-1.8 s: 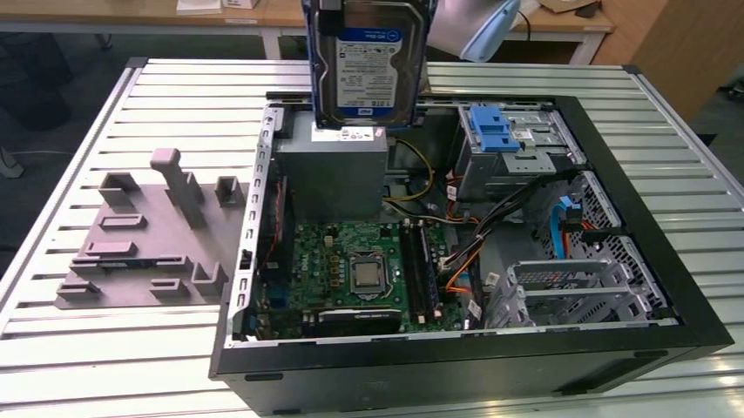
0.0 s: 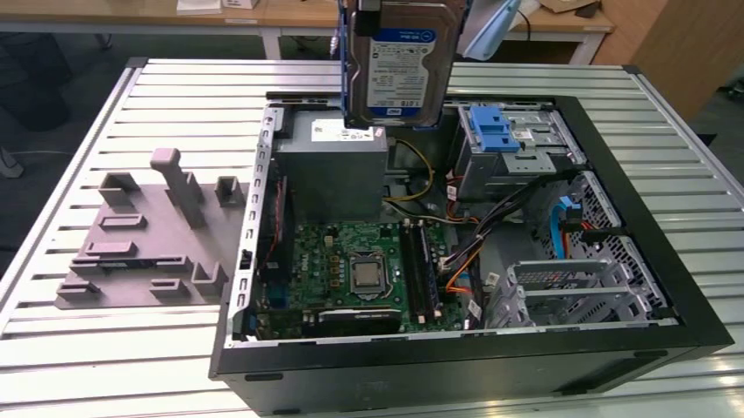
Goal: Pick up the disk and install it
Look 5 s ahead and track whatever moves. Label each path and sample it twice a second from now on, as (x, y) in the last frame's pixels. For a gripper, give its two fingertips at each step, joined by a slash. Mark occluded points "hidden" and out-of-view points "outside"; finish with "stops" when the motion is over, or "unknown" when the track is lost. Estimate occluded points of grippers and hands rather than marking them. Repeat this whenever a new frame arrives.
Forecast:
hard disk in blue caddy: (399, 66) (405, 66) (408, 66) (408, 66) (409, 70) (410, 74) (411, 77) (412, 80) stops
gripper: (365, 22)/(367, 37) (372, 22)/(374, 37) (373, 22)/(375, 37) (374, 22)/(375, 37) (375, 29)/(377, 44) (375, 33)/(377, 50) (376, 35)/(378, 51) stops

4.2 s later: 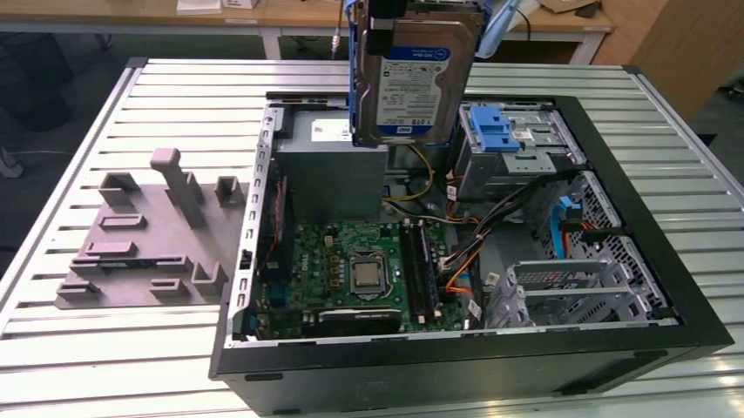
gripper: (376, 38)/(378, 55) (376, 39)/(378, 56) (376, 40)/(378, 56) (377, 41)/(379, 58) (377, 44)/(379, 61) stops

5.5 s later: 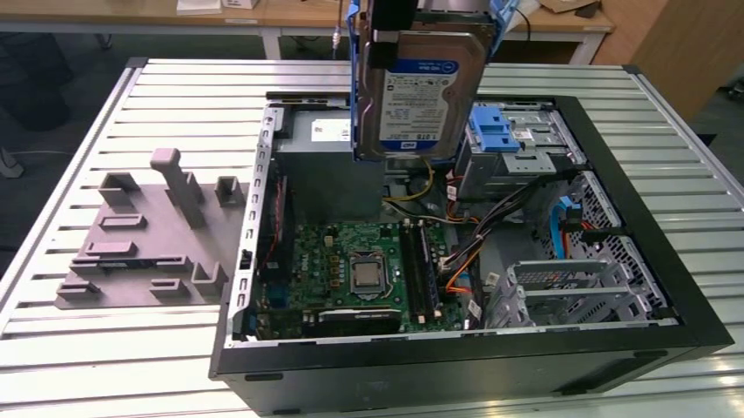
hard disk in blue caddy: (420, 96) (422, 107) (430, 114) (439, 118) (443, 121) (450, 129) (459, 142) (470, 157) (482, 172) (493, 188) (508, 198)
gripper: (379, 49)/(382, 68) (381, 58)/(383, 78) (384, 68)/(386, 89) (398, 69)/(402, 89) (401, 70)/(405, 91) (404, 81)/(408, 104) (417, 91)/(421, 114) (433, 99)/(439, 123) (440, 118)/(447, 144) (448, 138)/(456, 167) (469, 150)/(478, 179)

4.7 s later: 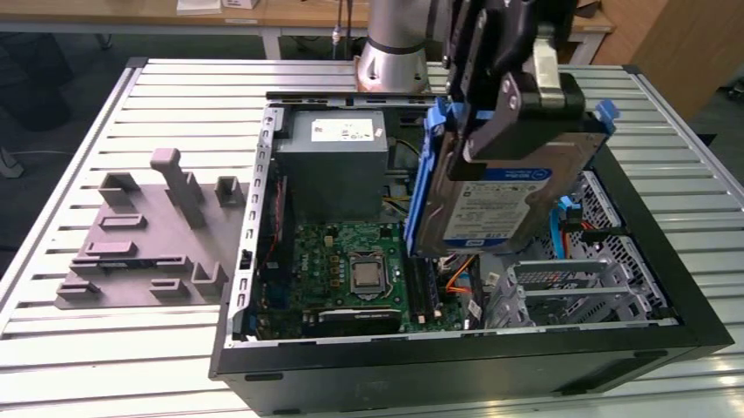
hard disk in blue caddy: (498, 194) (516, 201) (534, 208) (552, 215) (570, 222) (582, 222) (594, 225) (603, 229) (608, 232) (609, 236) (609, 240)
gripper: (455, 144)/(463, 173) (480, 152)/(490, 181) (507, 159)/(518, 188) (532, 165)/(545, 194) (553, 173)/(567, 202) (564, 174)/(578, 203) (579, 176)/(594, 205) (588, 181)/(604, 210) (591, 185)/(606, 214) (593, 188)/(608, 217) (591, 193)/(606, 222)

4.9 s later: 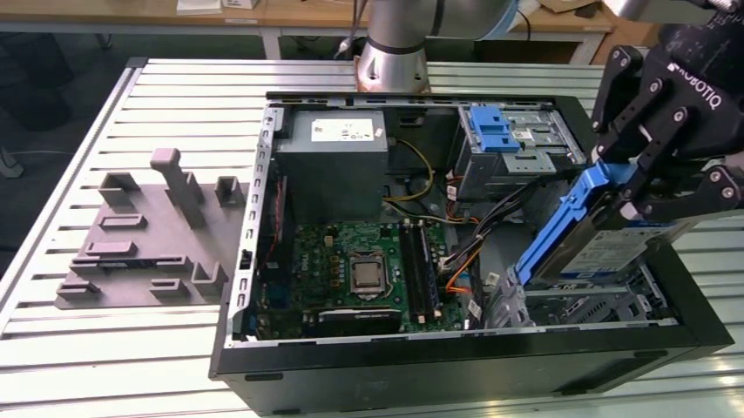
hard disk in blue caddy: (609, 239) (607, 243) (601, 250) (591, 261) (564, 287) (548, 302) stops
gripper: (591, 192)/(606, 221) (588, 197)/(602, 226) (586, 200)/(600, 228) (584, 201)/(599, 230) (578, 205)/(595, 240) (577, 222)/(585, 237) (573, 239)/(574, 240) (570, 245)/(570, 245) (566, 250)/(566, 251) (562, 255)/(562, 256) (562, 255)/(562, 256)

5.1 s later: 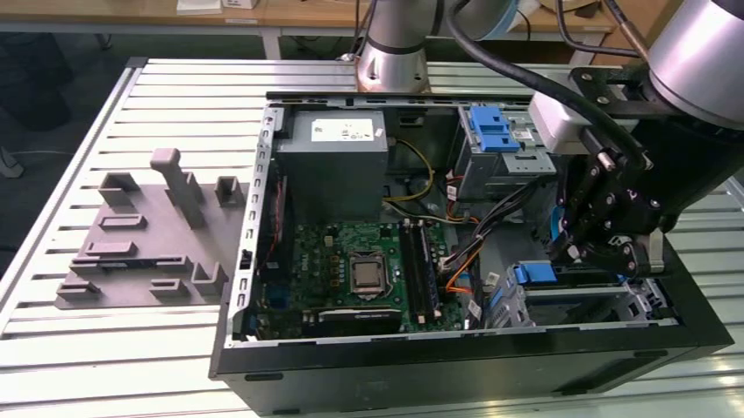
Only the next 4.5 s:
gripper: (562, 255)/(562, 256) (562, 256)/(562, 256) (564, 255)/(564, 256) (581, 255)/(581, 255) (598, 253)/(598, 253) (602, 243)/(602, 243) (602, 232)/(602, 233) (603, 229)/(603, 229) (600, 225)/(605, 234) (597, 223)/(603, 235)

